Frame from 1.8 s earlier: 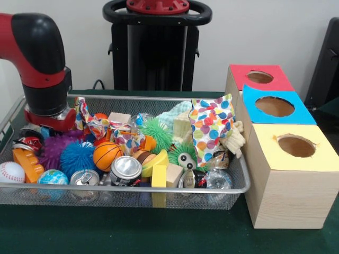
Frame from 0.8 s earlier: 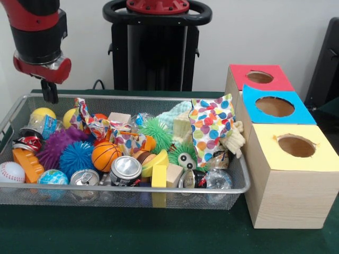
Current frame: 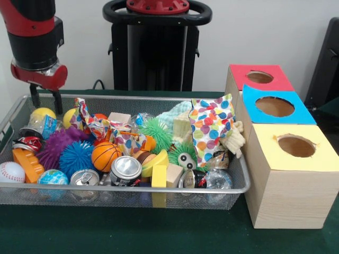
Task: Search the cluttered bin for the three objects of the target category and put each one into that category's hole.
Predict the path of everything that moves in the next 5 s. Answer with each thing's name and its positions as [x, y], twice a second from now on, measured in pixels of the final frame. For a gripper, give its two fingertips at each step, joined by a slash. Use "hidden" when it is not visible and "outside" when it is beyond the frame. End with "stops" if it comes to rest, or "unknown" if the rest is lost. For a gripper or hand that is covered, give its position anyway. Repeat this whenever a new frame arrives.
purple spiky toy with eyes: [62, 148] [62, 148] [62, 148] [62, 148] [62, 148] [62, 149] [63, 150] [64, 149] [66, 142] [65, 134] [66, 127]
gripper: [55, 111]/[38, 106] [50, 130]/[34, 126] [53, 132]/[37, 129] [57, 134]/[41, 130] [74, 139]/[58, 136] [87, 146]/[71, 144] [84, 147]/[74, 146] [76, 145]/[76, 145] [69, 132]/[69, 132] [62, 117]/[62, 117] [59, 112]/[59, 112]

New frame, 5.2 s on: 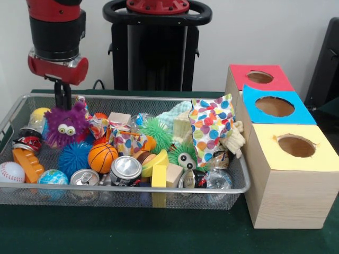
purple spiky toy with eyes: [66, 125] [83, 113] [92, 100] [95, 99] [96, 99] [104, 102] [115, 102] stops
gripper: [62, 107]/[62, 107] [78, 88]/[78, 88] [84, 75]/[84, 75] [89, 74]/[89, 74] [91, 75]/[91, 75] [101, 78]/[101, 78] [111, 78]/[111, 78] [112, 77]/[112, 77] [111, 77]/[111, 77] stops

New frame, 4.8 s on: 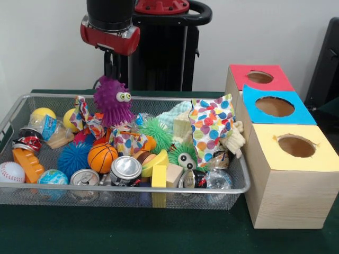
purple spiky toy with eyes: [113, 102] [113, 101] [110, 101] [99, 96] [77, 85] [58, 76] [56, 116] [55, 148] stops
crumpled polka-dot paper: [91, 121] [91, 121] [91, 121] [91, 121] [91, 121] [91, 121] [93, 124] [92, 127] [89, 129] stops
gripper: [109, 76]/[109, 76] [109, 76]/[109, 76] [109, 76]/[109, 76] [100, 75]/[100, 75] [73, 61]/[73, 61] [53, 50]/[53, 50] [56, 53]/[52, 51] [62, 59]/[46, 53] [54, 72]/[37, 65] [46, 96]/[29, 89] [60, 110]/[42, 104]

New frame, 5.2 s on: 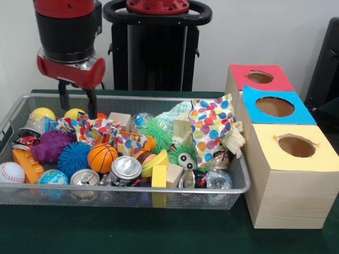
gripper: [83, 115]/[63, 109] [101, 125]/[81, 120] [102, 123]/[82, 118] [131, 99]/[110, 94] [161, 77]/[140, 73] [179, 79]/[159, 76] [190, 88]/[171, 85] [191, 99]/[172, 97] [197, 106]/[179, 104] [206, 109]/[188, 107] [205, 122]/[188, 120]

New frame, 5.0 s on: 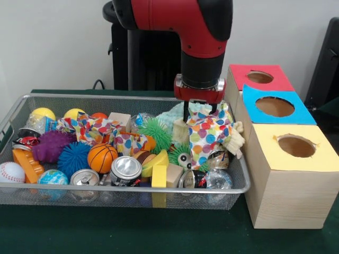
cream cloth: [207, 135] [206, 138] [206, 138] [199, 129] [168, 104] [145, 96] [129, 86] [109, 67] [103, 54] [93, 49] [76, 53]
light teal cloth: [183, 119] [183, 123] [183, 123] [184, 120] [177, 110] [163, 102] [148, 97] [123, 88] [106, 81] [98, 79] [82, 84]
large polka-dot paper: [209, 133] [204, 138] [204, 137] [199, 141] [210, 156] stops
gripper: [205, 122]/[188, 120] [205, 133]/[187, 132] [196, 132]/[195, 132] [180, 114]/[180, 114] [154, 85]/[154, 85] [133, 74]/[133, 74] [111, 62]/[111, 62] [97, 45]/[97, 45] [92, 29]/[91, 29] [82, 23]/[81, 23] [62, 27]/[61, 26]

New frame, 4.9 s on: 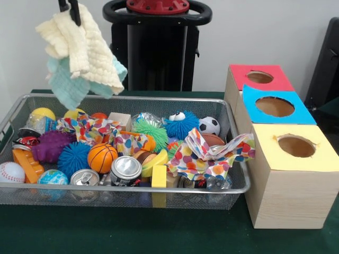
cream cloth: [81, 48] [66, 64] [57, 67] [51, 65] [57, 61] [65, 60] [65, 68] [55, 77] [53, 79] [51, 83] [54, 148]
light teal cloth: [86, 79] [72, 96] [68, 95] [63, 93] [65, 90] [72, 90] [70, 98] [63, 105] [62, 105] [59, 106] [71, 119]
gripper: [69, 22]/[68, 22] [53, 38]/[52, 38] [45, 44]/[45, 44] [36, 42]/[36, 42] [40, 36]/[40, 36] [52, 34]/[52, 34] [50, 45]/[50, 45] [42, 53]/[42, 53] [40, 55]/[40, 55] [38, 58]/[38, 58] [41, 70]/[21, 63]

